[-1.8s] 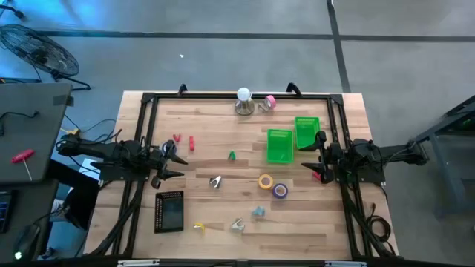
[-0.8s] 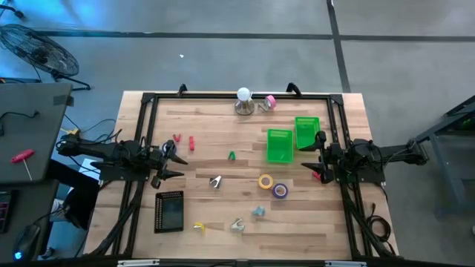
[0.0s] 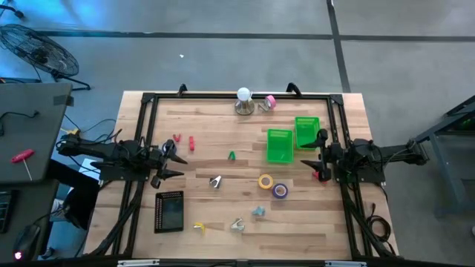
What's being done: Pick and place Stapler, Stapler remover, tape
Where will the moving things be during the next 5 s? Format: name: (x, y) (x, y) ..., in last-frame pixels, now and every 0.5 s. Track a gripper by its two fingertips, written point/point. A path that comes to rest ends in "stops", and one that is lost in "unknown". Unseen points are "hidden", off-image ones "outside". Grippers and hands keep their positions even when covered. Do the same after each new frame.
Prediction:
robot's left gripper: (188, 164)/(184, 174) (188, 157)/(187, 166) (186, 153)/(185, 163) (188, 156)/(186, 166) stops
robot's right gripper: (300, 159)/(300, 146) (301, 149)/(302, 137) (313, 137)/(316, 124) (293, 116)/(302, 104) (301, 86)/(316, 78) (297, 65)/(312, 56) (274, 76)/(284, 70) (266, 94)/(275, 89) (267, 100)/(276, 95) stops

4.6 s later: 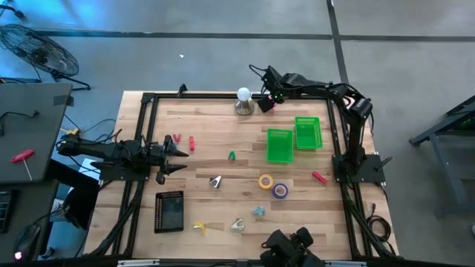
pink tape roll: (270, 102) (270, 102) hidden hidden hidden hidden (236, 157) (235, 166) (236, 170) (237, 169) (218, 171)
robot's left gripper: (189, 157)/(187, 167) (189, 157)/(187, 167) (189, 157)/(187, 167) (189, 158)/(187, 167) (189, 158)/(187, 168) (188, 156)/(186, 166) (192, 155)/(189, 164) (225, 166)/(222, 177) (236, 171)/(233, 182) (236, 169)/(235, 174) (215, 172)/(215, 177)
robot's right gripper: (269, 104)/(277, 100) (268, 103)/(277, 98) (268, 105)/(276, 100) (274, 103)/(277, 101) (276, 97)/(279, 94) (246, 132)/(248, 127) (235, 162)/(235, 157) (234, 169)/(234, 163) (237, 171)/(237, 166) (237, 174)/(236, 160) (248, 166)/(249, 150)

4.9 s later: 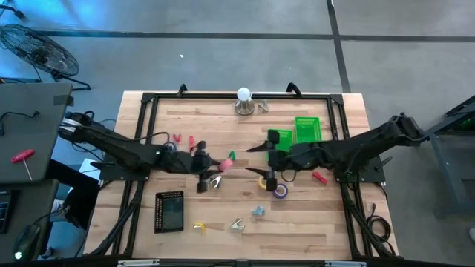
pink tape roll: (225, 165) (189, 199) (175, 202) (166, 205) hidden hidden hidden hidden hidden hidden hidden
small yellow stapler: (199, 228) (199, 228) (199, 228) (199, 228) (199, 228) (199, 228) (199, 228) (199, 228) (199, 228) (221, 213) (243, 199)
robot's left gripper: (222, 167)/(223, 171) (186, 201)/(186, 205) (163, 205)/(165, 209) (163, 199)/(170, 212) (179, 196)/(183, 214) (197, 198)/(197, 216) (201, 212)/(201, 230) (198, 214)/(198, 232) (197, 213)/(199, 225) (202, 208)/(202, 210) (241, 184)/(242, 186)
robot's right gripper: (246, 168)/(247, 152) (248, 157)/(250, 142) (247, 161)/(248, 146) (247, 161)/(248, 146) (247, 161)/(248, 146) (251, 173)/(250, 159) (255, 180)/(253, 166) (258, 184)/(255, 170) (259, 188)/(255, 174) (263, 201)/(258, 186) (268, 213)/(262, 200)

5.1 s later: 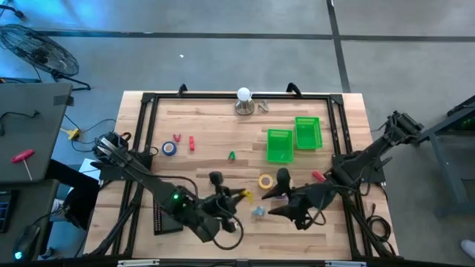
small yellow stapler: (247, 196) (254, 180) (255, 174) (255, 175) (255, 177) (254, 178) (257, 171) hidden hidden hidden hidden
robot's left gripper: (247, 188)/(248, 190) (254, 171)/(255, 173) (254, 171)/(254, 173) (252, 172)/(253, 174) (252, 174)/(253, 176) (252, 173)/(252, 176) (251, 170)/(254, 181) (241, 172)/(244, 185) (239, 180)/(242, 193) (238, 187)/(240, 201) (239, 186)/(240, 200)
robot's right gripper: (268, 211)/(263, 198) (258, 189)/(258, 178) (258, 179)/(261, 168) (257, 178)/(261, 166) (256, 179)/(258, 169) (256, 178)/(256, 177) (257, 175)/(257, 175) (282, 137)/(282, 137) (309, 124)/(309, 124) (311, 128)/(311, 128) (295, 134)/(298, 129)

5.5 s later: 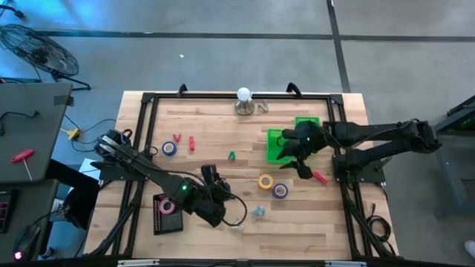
robot's left gripper: (225, 178)/(227, 191) (212, 168)/(212, 180) (211, 170)/(215, 181) (208, 171)/(216, 180) (206, 177)/(213, 185) (208, 173)/(215, 182) (208, 174)/(215, 182) (211, 177)/(213, 181) (211, 176)/(211, 176) (215, 164)/(215, 164) (232, 156)/(232, 156)
robot's right gripper: (279, 168)/(276, 160) (279, 176)/(276, 168) (279, 176)/(276, 169) (279, 176)/(276, 169) (281, 176)/(278, 169) (281, 176)/(278, 169) (281, 177)/(278, 170) (281, 177)/(278, 170) (281, 177)/(278, 170) (281, 176)/(278, 170) (273, 173)/(271, 166)

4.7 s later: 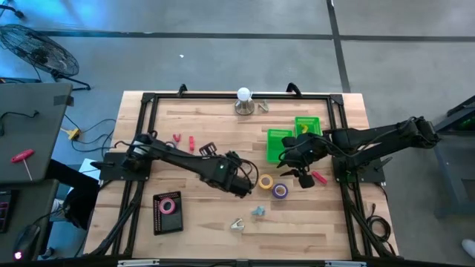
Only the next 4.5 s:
small gray stapler: hidden (239, 159) (239, 159) (241, 159) (244, 159) (249, 156) stops
robot's left gripper: (221, 160)/(221, 160) (233, 155)/(233, 155) (233, 155)/(234, 155) (235, 156)/(235, 156) (238, 156)/(238, 156) (242, 151)/(242, 151) (244, 151)/(244, 151) (244, 150)/(244, 150) (245, 150)/(245, 150) (245, 162)/(245, 162)
robot's right gripper: (280, 175)/(277, 168) (270, 175)/(267, 167) (266, 182)/(261, 170) (255, 175)/(253, 162) (253, 169)/(253, 155) (252, 167)/(252, 153) (251, 165)/(252, 152) (250, 159)/(250, 152) (251, 159)/(251, 153) (255, 145)/(256, 141)

